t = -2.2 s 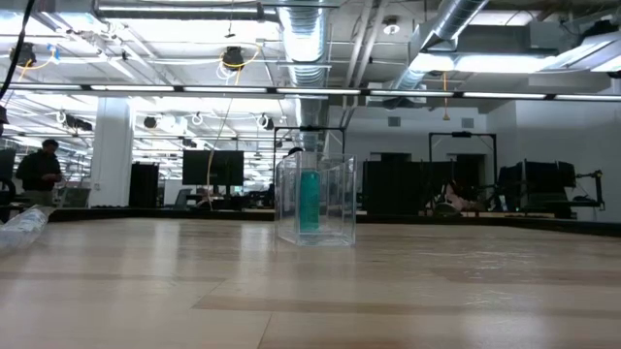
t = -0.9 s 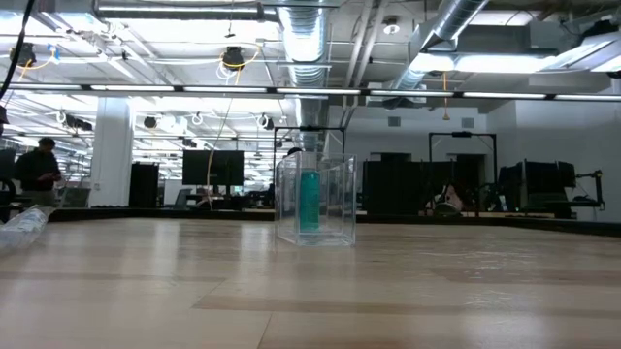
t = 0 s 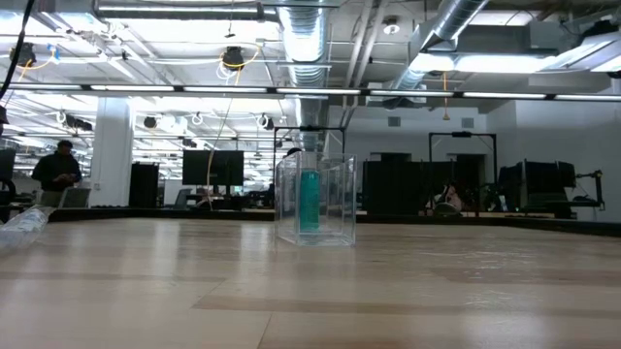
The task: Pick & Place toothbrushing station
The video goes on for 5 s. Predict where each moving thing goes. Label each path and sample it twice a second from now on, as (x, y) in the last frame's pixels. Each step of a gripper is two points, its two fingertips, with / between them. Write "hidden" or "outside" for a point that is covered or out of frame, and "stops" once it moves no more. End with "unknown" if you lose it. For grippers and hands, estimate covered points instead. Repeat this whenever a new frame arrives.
small teal mouthwash bottle: hidden hidden hidden (324, 1) (315, 19) (317, 45) (322, 83) (323, 103) (322, 118) (323, 123) (330, 148)
robot's right gripper: outside outside outside outside (315, 8)/(317, 18) (316, 26)/(318, 37) (321, 69)/(323, 78) (322, 86)/(325, 93) (319, 100)/(321, 108) (321, 105)/(323, 112) (324, 129)/(326, 136)

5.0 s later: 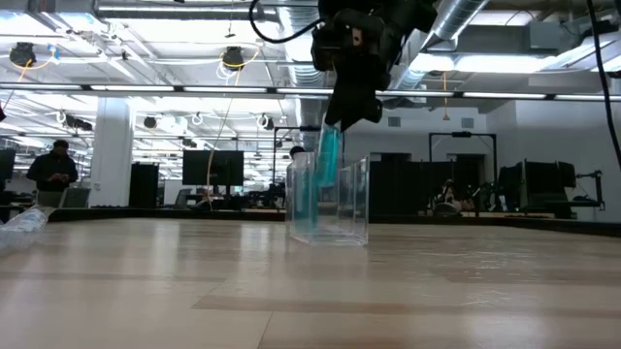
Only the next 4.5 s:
clear plastic holder: (327, 201) (329, 201) (330, 200) (334, 200) (340, 200) (342, 200) (337, 200) stops
small teal mouthwash bottle: (308, 192) (307, 193) (308, 193) (312, 193) (319, 194) (322, 194) (317, 194) stops
small teal mouthwash bottle: (330, 148) (337, 159) (336, 164) (340, 171) (344, 184) (339, 190) (334, 192) stops
robot's right gripper: (324, 129)/(326, 136) (329, 136)/(331, 143) (331, 149)/(333, 154) (333, 156)/(335, 161) (338, 168)/(340, 172) (338, 177)/(340, 181) (326, 176)/(328, 179) (324, 172)/(330, 182) (314, 140)/(324, 157) (296, 28)/(306, 55)

